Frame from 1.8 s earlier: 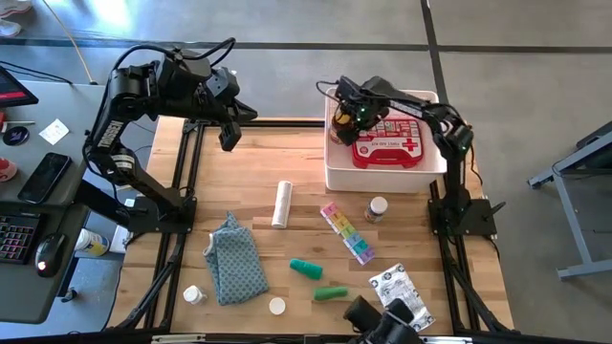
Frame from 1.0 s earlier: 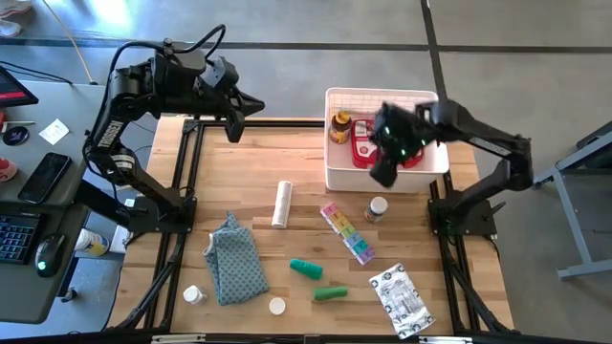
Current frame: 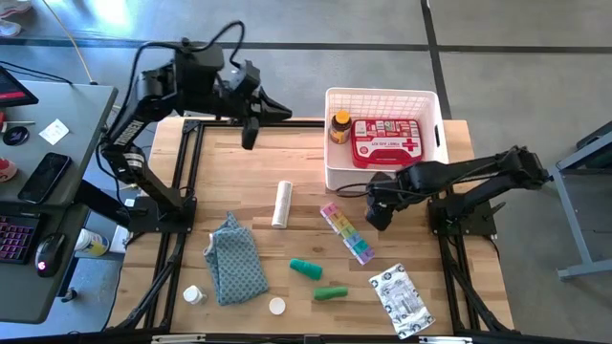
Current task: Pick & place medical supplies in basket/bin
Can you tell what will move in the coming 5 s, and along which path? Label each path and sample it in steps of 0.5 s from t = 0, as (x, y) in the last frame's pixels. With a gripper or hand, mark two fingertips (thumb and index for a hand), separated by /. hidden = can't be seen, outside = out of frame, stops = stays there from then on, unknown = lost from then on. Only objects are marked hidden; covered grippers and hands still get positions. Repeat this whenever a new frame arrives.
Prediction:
robot's left gripper: (290, 111)/(291, 115) (300, 116)/(301, 119) (310, 138)/(310, 142) (306, 142)/(307, 146) (307, 142)/(307, 145) (307, 142)/(307, 145) (307, 142)/(307, 145) (306, 142)/(307, 145) (306, 142)/(307, 145) (306, 142)/(307, 145) (301, 144)/(302, 147)
robot's right gripper: (377, 211)/(388, 200) (374, 212)/(386, 200) (373, 209)/(385, 195) (370, 213)/(382, 200) (367, 207)/(380, 195) (368, 208)/(377, 200) (365, 217)/(371, 210) (367, 222)/(369, 220) (367, 234)/(374, 223) (355, 217)/(367, 204) (350, 218)/(364, 206)

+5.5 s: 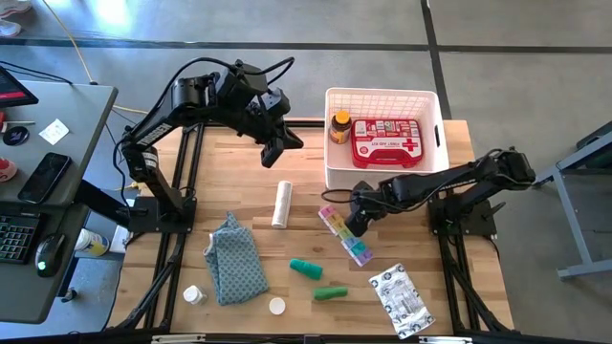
white-capped pill bottle: hidden hidden hidden (355, 173) hidden hidden hidden (340, 144) stops
robot's left gripper: (301, 144)/(302, 147) (301, 144)/(302, 147) (302, 143)/(303, 146) (302, 141)/(303, 144) (304, 127)/(304, 131) (263, 121)/(264, 125) (251, 127)/(252, 131) (253, 128)/(254, 132) (257, 127)/(258, 130) (265, 121)/(266, 124) (290, 134)/(291, 136)
robot's right gripper: (352, 222)/(365, 210) (355, 220)/(366, 210) (361, 220)/(369, 213) (360, 168)/(366, 161) (352, 126)/(363, 118) (336, 137)/(347, 131) (337, 132)/(348, 126) (338, 136)/(349, 132) (334, 137)/(346, 130) (339, 132)/(352, 124) (364, 166)/(373, 154)

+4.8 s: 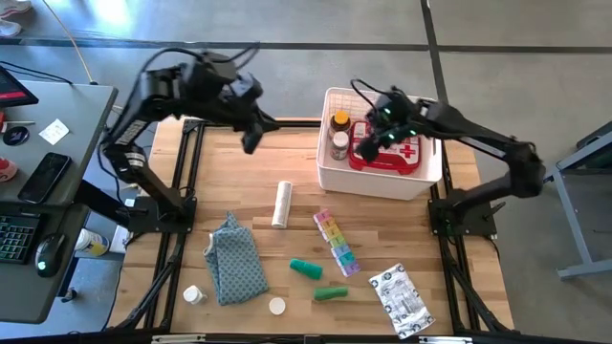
white gauze roll: (282, 204) (282, 204) (282, 204) (282, 204) (282, 204) (282, 204) (282, 204) (282, 204) (277, 207) (282, 196) (313, 143)
robot's left gripper: (279, 125)/(280, 128) (301, 133)/(303, 136) (285, 117)/(287, 120) (283, 116)/(285, 120) (273, 130)/(276, 133) (273, 151)/(281, 159) (269, 182)/(286, 189) (274, 192)/(290, 195) (268, 202)/(283, 205) (282, 199)/(289, 203) (326, 123)/(333, 132)
robot's right gripper: (353, 151)/(364, 141) (373, 196)/(382, 183) (383, 222)/(396, 213) (378, 194)/(394, 188) (375, 202)/(391, 197) (385, 217)/(398, 209) (390, 212)/(401, 205) (390, 205)/(401, 198) (391, 201)/(402, 195) (393, 202)/(403, 195) (388, 174)/(394, 169)

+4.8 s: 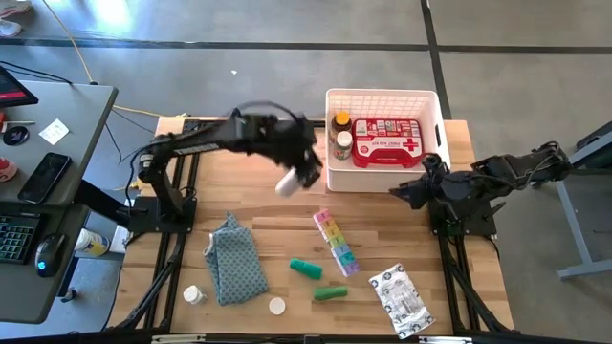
white gauze roll: (295, 177) (340, 92) (361, 123) (374, 141) hidden hidden hidden hidden hidden hidden hidden
robot's left gripper: (307, 162)/(314, 170) (346, 79)/(353, 87) (375, 114)/(380, 122) (383, 141)/(388, 150) (380, 141)/(388, 156) (377, 142)/(384, 157) (355, 125)/(362, 139) (326, 116)/(331, 126) (276, 140)/(281, 146) (283, 143)/(286, 146) (259, 139)/(260, 142)
robot's right gripper: (389, 191)/(398, 186) (405, 143)/(406, 137) (412, 131)/(415, 127) (408, 134)/(411, 130) (403, 137)/(406, 133) (402, 139)/(405, 135) (398, 145)/(402, 140) (376, 153)/(382, 147) (343, 218)/(349, 204) (332, 228)/(343, 211) (327, 240)/(341, 228)

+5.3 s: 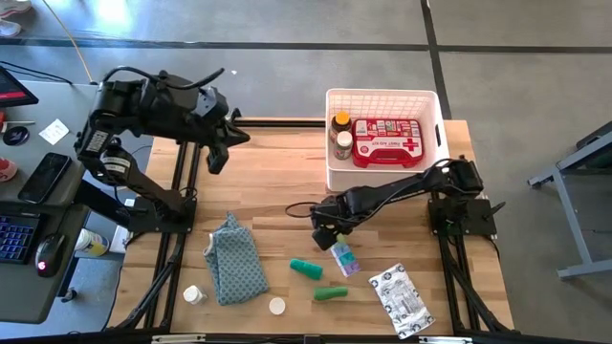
rainbow pill organizer: (337, 243) (339, 243) (341, 243) (343, 244) (344, 248) (345, 250) (345, 252) (346, 253) (348, 253) (349, 254) (338, 247)
robot's left gripper: (249, 137)/(250, 139) (246, 143)/(247, 146) (248, 141)/(248, 143) (261, 138)/(262, 140) (269, 140)/(270, 142) (268, 140)/(270, 142) (267, 142)/(269, 145) (268, 144)/(269, 147) stops
robot's right gripper: (328, 238)/(343, 228) (329, 243)/(346, 233) (330, 241)/(347, 231) (340, 242)/(355, 231) (340, 248)/(354, 235) (339, 254)/(354, 242) (339, 255)/(354, 243) (336, 256)/(351, 245) (340, 252)/(353, 242) (344, 255)/(353, 247) (333, 252)/(341, 243)

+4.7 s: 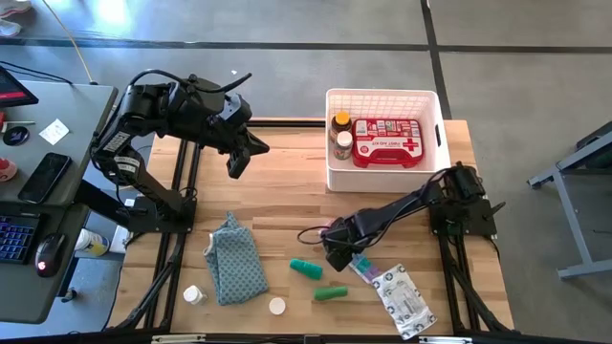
rainbow pill organizer: (350, 254) (334, 226) (339, 168) (366, 111) (388, 105) (396, 119) (390, 121) stops
human hand: outside outside outside outside (437, 331)/(451, 321) (430, 322)/(444, 306) (426, 314)/(441, 299) (433, 322)/(448, 306) (447, 339)/(463, 321) outside outside
robot's left gripper: (267, 148)/(269, 150) (267, 147)/(268, 150) (260, 149)/(260, 153) (256, 148)/(256, 152) (256, 134)/(257, 138) (256, 133)/(257, 137) (256, 133)/(257, 137) (256, 133)/(257, 137) (256, 133)/(257, 137) (266, 126)/(267, 129) (261, 124)/(261, 129)
robot's right gripper: (344, 257)/(353, 249) (328, 243)/(335, 232) (336, 168)/(344, 156) (365, 115)/(371, 102) (387, 118)/(390, 106) (396, 129)/(396, 117) (390, 124)/(390, 112) (395, 123)/(396, 107) (397, 118)/(401, 100) (374, 135)/(385, 123) (341, 187)/(348, 176)

